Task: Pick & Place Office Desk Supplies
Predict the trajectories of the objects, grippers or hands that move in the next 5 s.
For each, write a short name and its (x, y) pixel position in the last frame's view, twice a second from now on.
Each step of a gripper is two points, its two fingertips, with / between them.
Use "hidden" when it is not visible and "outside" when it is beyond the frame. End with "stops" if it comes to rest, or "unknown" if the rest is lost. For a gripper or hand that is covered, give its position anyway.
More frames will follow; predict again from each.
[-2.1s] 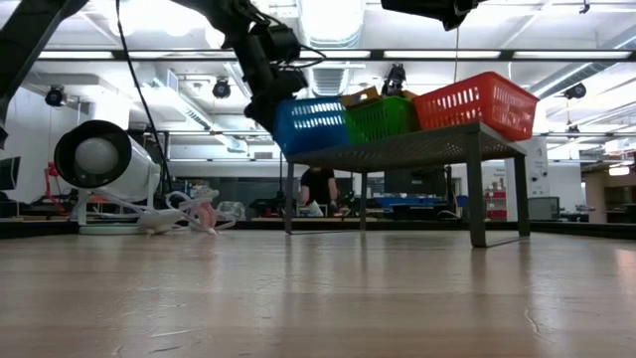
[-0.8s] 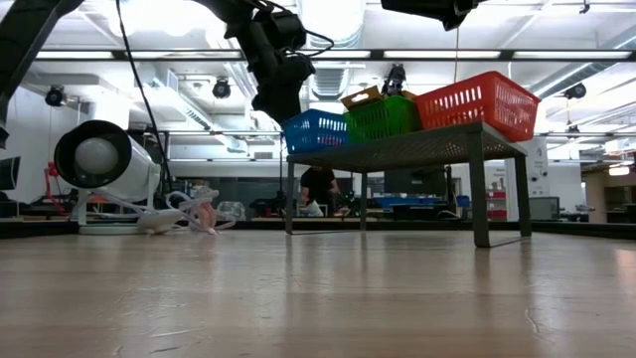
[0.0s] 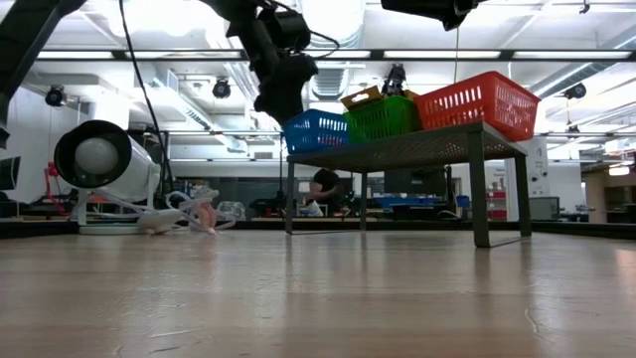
robot's left gripper: (293, 131)/(301, 123) (296, 135)/(301, 131) (301, 132)/(301, 131) (309, 127)/(310, 126) (308, 130)/(309, 129) (307, 131)/(308, 130) (307, 131)/(309, 130) (302, 135)/(315, 126) (300, 124)/(314, 113) (296, 81)/(304, 69) (294, 50)/(298, 39)

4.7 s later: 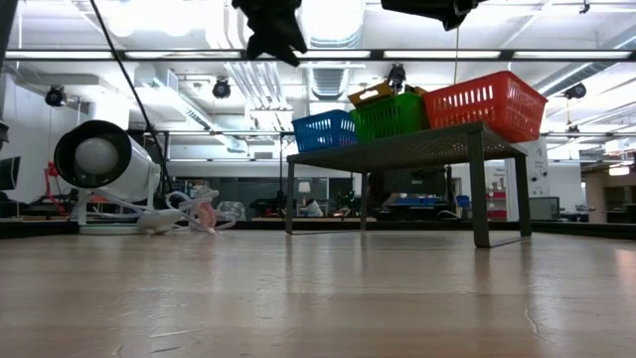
robot's left gripper: (297, 66)/(303, 54) (279, 45)/(279, 35) (236, 31)/(229, 22) (189, 54)/(173, 45) (175, 68)/(158, 63) (156, 54)/(132, 52) (155, 66)/(131, 66) stops
robot's right gripper: (380, 3)/(381, 6) (380, 3)/(381, 7) (380, 3)/(381, 6) (380, 3)/(381, 6) (380, 3)/(381, 7) (380, 3)/(381, 6) (380, 3)/(381, 7) (380, 3)/(381, 7) outside outside outside

